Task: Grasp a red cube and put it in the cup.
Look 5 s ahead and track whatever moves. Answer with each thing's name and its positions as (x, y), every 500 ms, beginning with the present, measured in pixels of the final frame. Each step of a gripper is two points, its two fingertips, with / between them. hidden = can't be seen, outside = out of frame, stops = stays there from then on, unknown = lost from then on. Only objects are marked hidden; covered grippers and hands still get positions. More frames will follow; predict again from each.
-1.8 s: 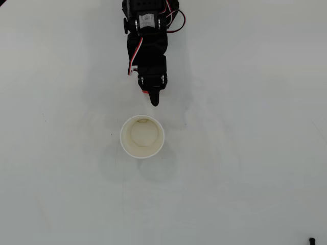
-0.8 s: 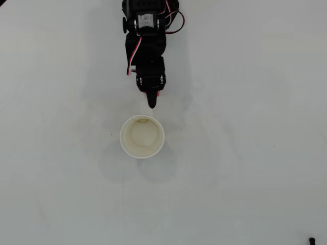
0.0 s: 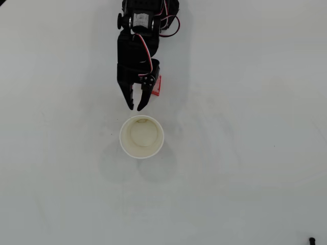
red cube: (152, 85) (152, 85) (152, 85) (154, 79) (157, 72) (159, 68) stops
gripper: (134, 110)/(137, 110) (122, 108)/(150, 113) (121, 97)/(148, 101) (117, 93)/(143, 98) (123, 80)/(149, 84) (121, 78)/(146, 84) (120, 72)/(146, 79) (123, 86)/(149, 91) (129, 83)/(155, 86) (126, 80)/(152, 84) (114, 68)/(140, 78)

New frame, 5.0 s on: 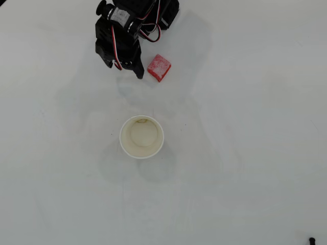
gripper: (114, 68)/(140, 78) (116, 66)/(142, 75) (114, 79)/(142, 85) (111, 85)/(138, 92) (103, 71)/(129, 83) (107, 76)/(133, 87) (129, 93)/(157, 96) (149, 90)/(176, 88) (155, 74)/(182, 69) stops

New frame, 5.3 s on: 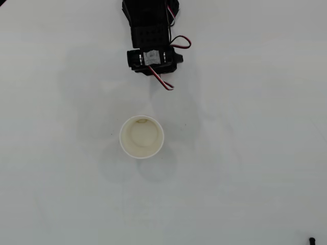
red cube: hidden (159, 63) hidden hidden (150, 96) (141, 104) (137, 105) (136, 103) (129, 113) (133, 99) (132, 96)
white paper cup: (142, 137) (142, 137) (142, 137) (142, 137) (142, 137) (141, 139) (139, 142) stops
gripper: (152, 65)/(179, 60) (152, 60)/(178, 54) (152, 60)/(178, 55) (152, 69)/(164, 66) (145, 95)/(157, 95) (136, 105)/(149, 105) (132, 108)/(143, 109) (131, 99)/(142, 100) (126, 110)/(136, 112) (129, 96)/(139, 98) (130, 84)/(141, 87)

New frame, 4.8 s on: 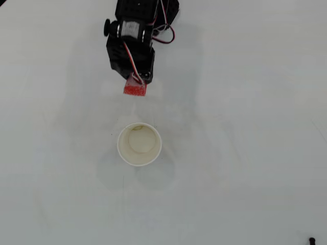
red cube: (136, 85) (125, 112) (124, 128) (128, 133) (126, 135) (127, 139) (134, 145) (140, 145) (141, 142) stops
gripper: (131, 82)/(142, 84) (123, 110)/(133, 113) (125, 129)/(136, 133) (127, 132)/(137, 136) (122, 134)/(132, 138) (125, 141)/(135, 145) (133, 148)/(143, 151) (135, 148)/(160, 156) (125, 140)/(162, 156) (113, 124)/(141, 139) (131, 98)/(136, 100)

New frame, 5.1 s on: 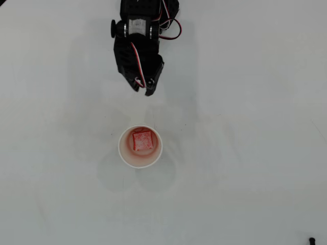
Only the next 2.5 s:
gripper: (138, 95)/(143, 97) (156, 105)/(156, 105) (167, 104)/(167, 104) (164, 105)/(164, 105) (155, 105)/(155, 105) (153, 104)/(153, 104)

